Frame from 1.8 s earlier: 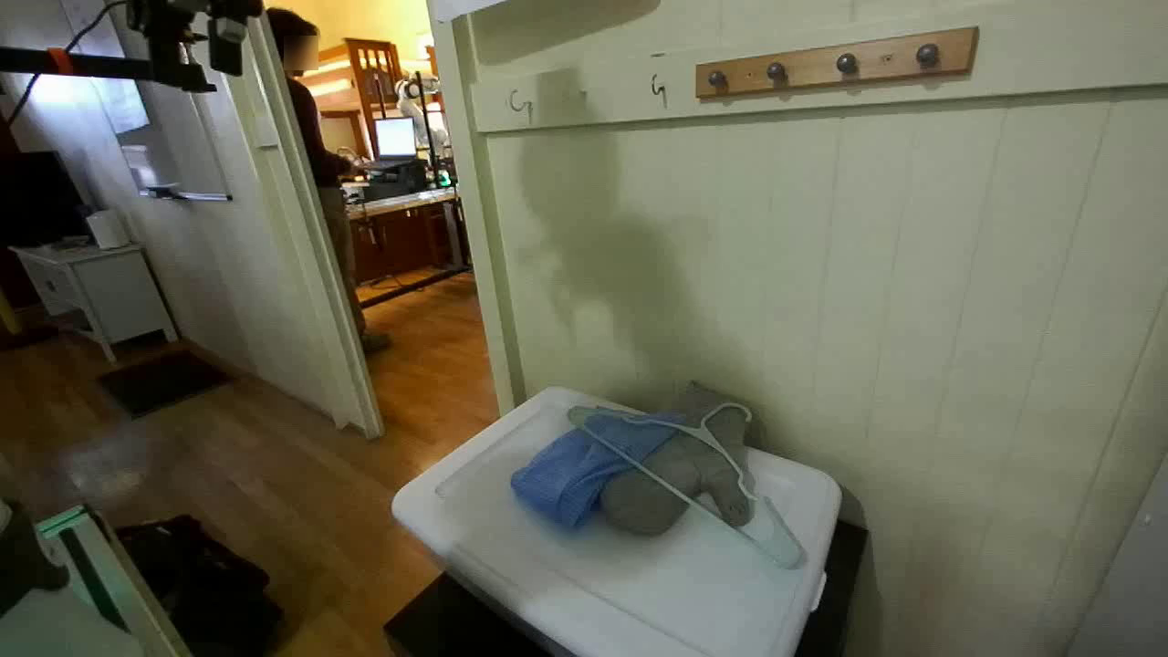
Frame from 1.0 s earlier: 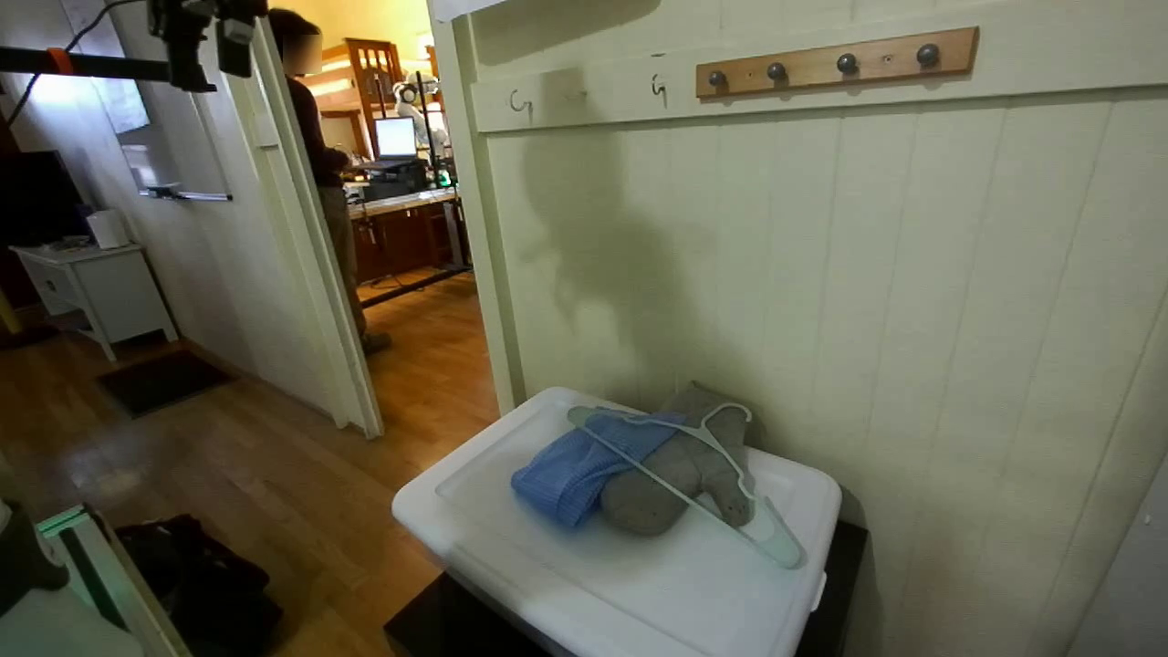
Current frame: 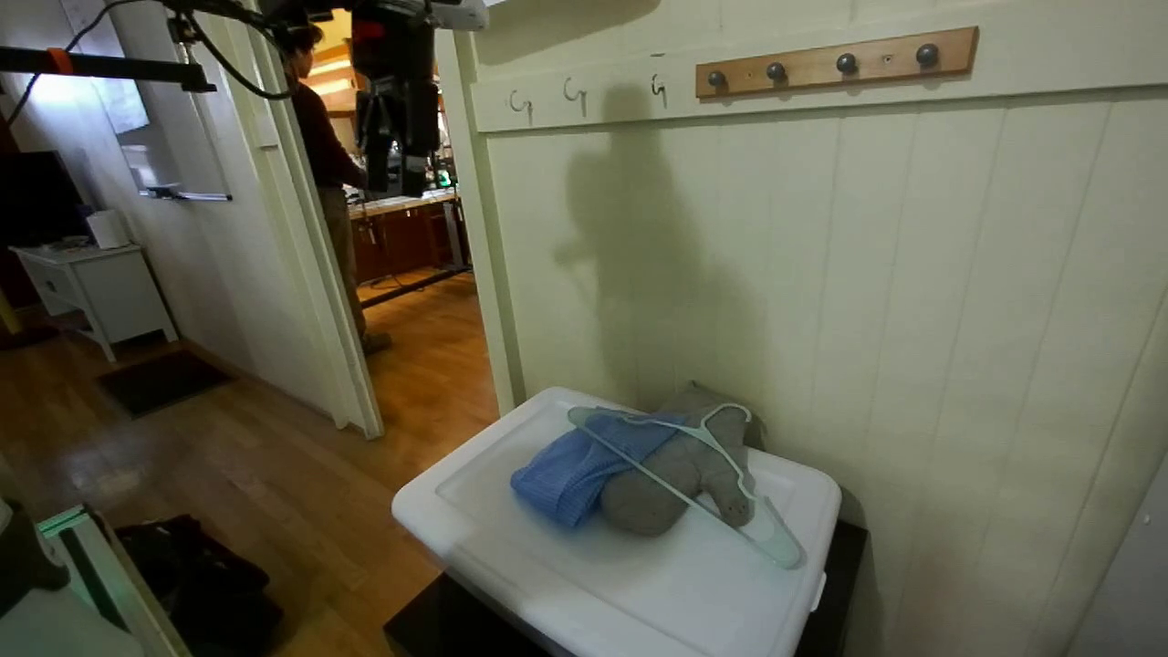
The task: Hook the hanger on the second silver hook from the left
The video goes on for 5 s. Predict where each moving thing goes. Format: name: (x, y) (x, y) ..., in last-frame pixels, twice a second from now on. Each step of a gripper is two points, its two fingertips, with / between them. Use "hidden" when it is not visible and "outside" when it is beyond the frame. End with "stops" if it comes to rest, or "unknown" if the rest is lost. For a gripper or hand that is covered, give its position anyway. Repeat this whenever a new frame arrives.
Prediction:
gripper: (415, 197)/(382, 193) (418, 200)/(385, 196) (456, 236)/(432, 235) (529, 306)/(500, 300) (559, 352)/(526, 336) (562, 356)/(529, 340) (583, 370)/(553, 352) (603, 391)/(574, 372) (611, 409)/(585, 387) (617, 419)/(595, 400) (619, 424)/(605, 412)

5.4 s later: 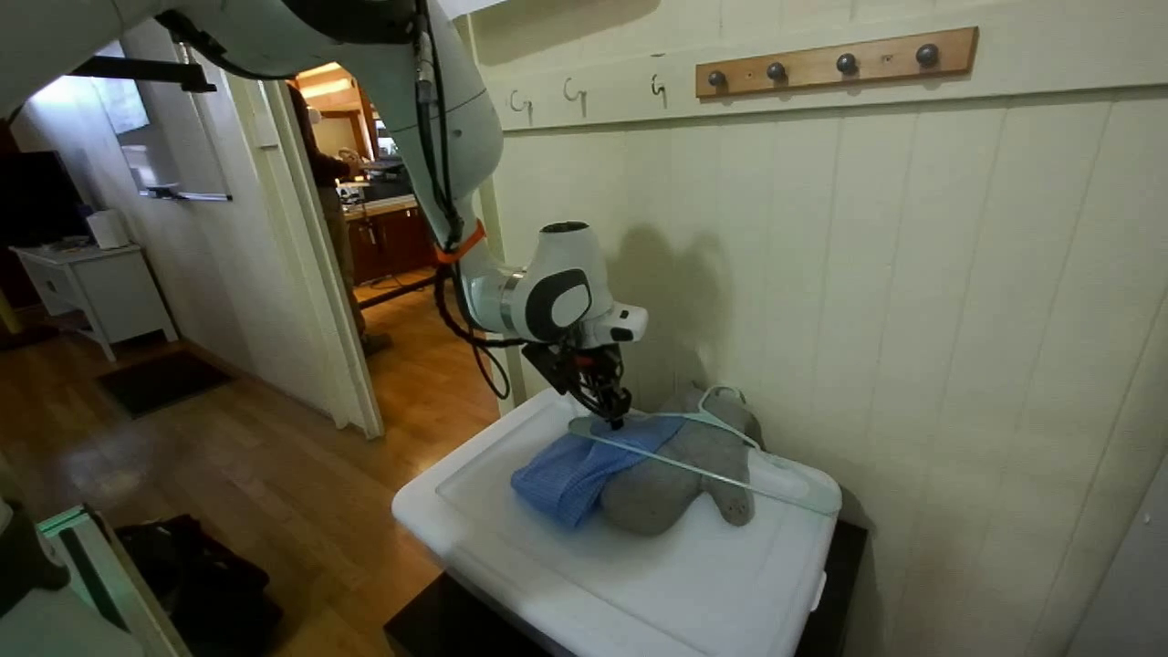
light blue plastic hanger: (708, 449) (715, 427) (715, 409) (711, 401) (717, 360) (730, 299) (743, 238) (751, 166) (759, 91) (765, 105) (771, 119)
gripper: (618, 425)/(611, 419) (620, 413)/(617, 407) (618, 402)/(617, 398) (608, 396)/(608, 392) (606, 366)/(606, 361) (611, 331)/(610, 326) (616, 285)/(614, 280) (618, 231)/(615, 226) (623, 183)/(619, 179) (624, 178)/(620, 173) (628, 194)/(624, 189)

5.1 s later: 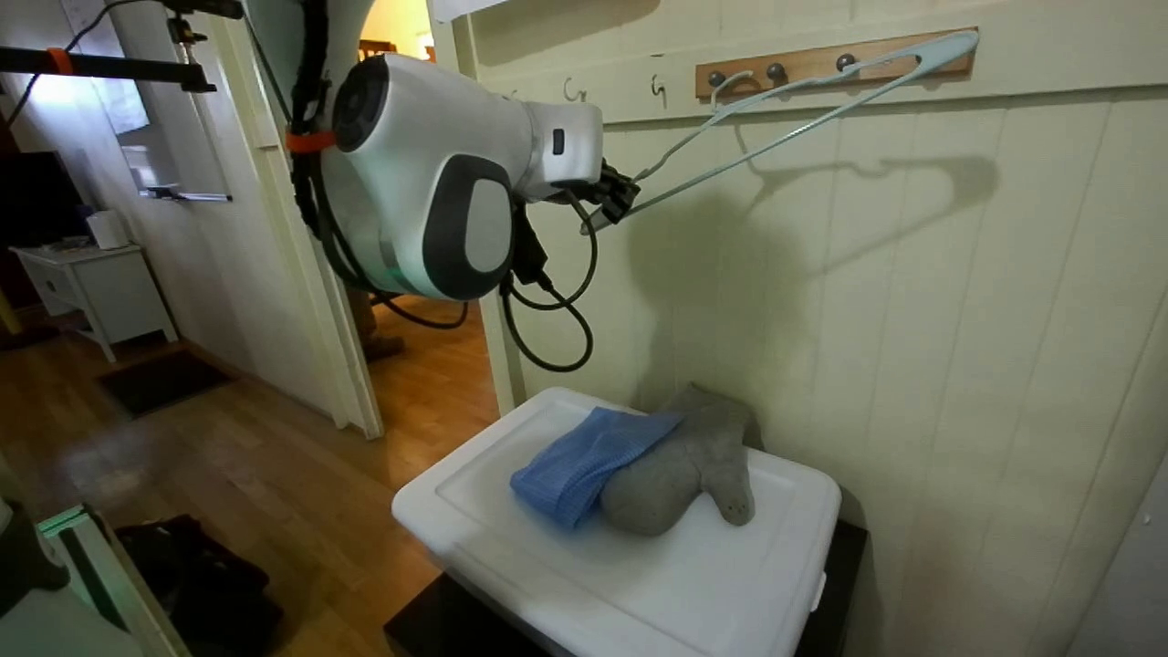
light blue plastic hanger: (772, 120) (799, 105) (798, 117) (816, 115) (821, 135) (804, 160) (786, 185) (781, 195) stops
gripper: (630, 192)/(626, 188) (647, 179)/(642, 175) (650, 189)/(646, 185) (665, 188)/(660, 184) (670, 204)/(666, 199) (674, 208)/(670, 203) (679, 220)/(667, 204) (683, 238)/(654, 194) (662, 264)/(636, 212) (632, 306)/(618, 255) (602, 343)/(599, 301)

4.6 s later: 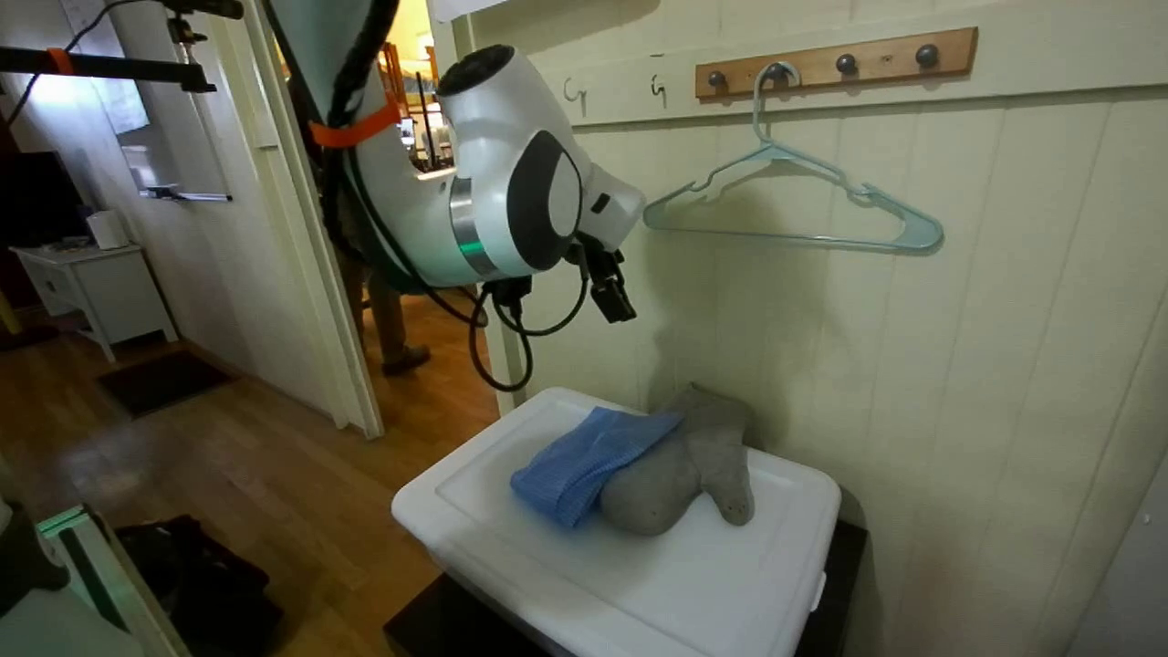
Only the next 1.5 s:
gripper: (627, 315)/(615, 265) (590, 352)/(590, 313) (558, 360)/(561, 332) (570, 326)/(556, 310)

